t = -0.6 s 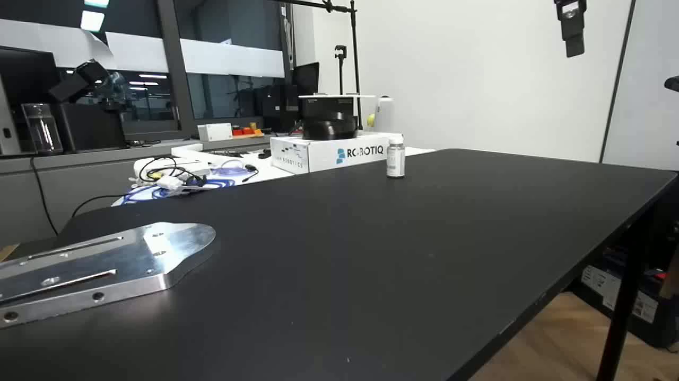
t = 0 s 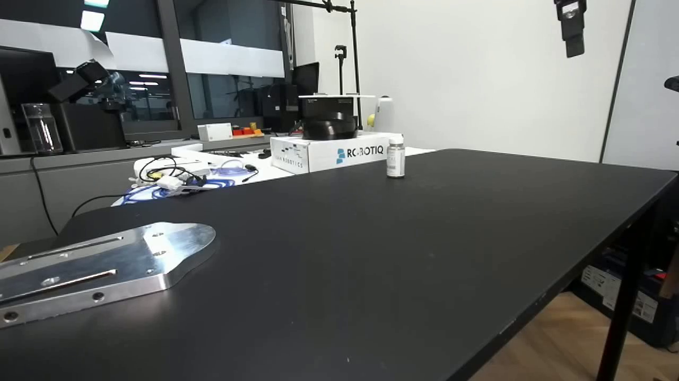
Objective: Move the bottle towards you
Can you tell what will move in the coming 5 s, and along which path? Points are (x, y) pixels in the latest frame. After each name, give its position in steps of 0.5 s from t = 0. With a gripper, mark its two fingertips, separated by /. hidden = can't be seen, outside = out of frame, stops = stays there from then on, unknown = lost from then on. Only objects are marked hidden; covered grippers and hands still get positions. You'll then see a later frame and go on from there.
black two-finger gripper: (575, 56)/(574, 51) (514, 78)/(523, 74) (453, 100)/(472, 97) (423, 113)/(444, 111) (398, 125)/(420, 122) (379, 135)/(401, 132) (377, 138)/(400, 135) (377, 140)/(400, 137) (378, 142)/(401, 139) (382, 147)/(402, 144) (383, 150)/(398, 146)

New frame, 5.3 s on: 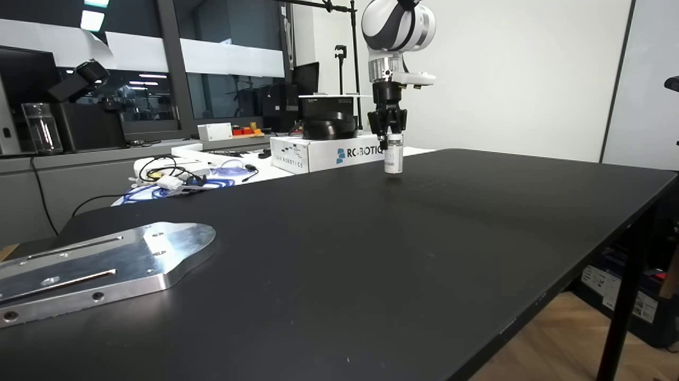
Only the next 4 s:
small white-labelled bottle: (394, 152) (413, 131) (442, 139) (472, 150) (497, 161) (508, 170) (515, 174) (520, 180) (523, 184)
black two-finger gripper: (384, 148)/(398, 144) (403, 125)/(414, 122) (434, 133)/(442, 128) (467, 142)/(470, 136) (494, 153)/(494, 145) (507, 164)/(502, 154) (514, 169)/(507, 160) (520, 174)/(511, 165) (523, 178)/(512, 168)

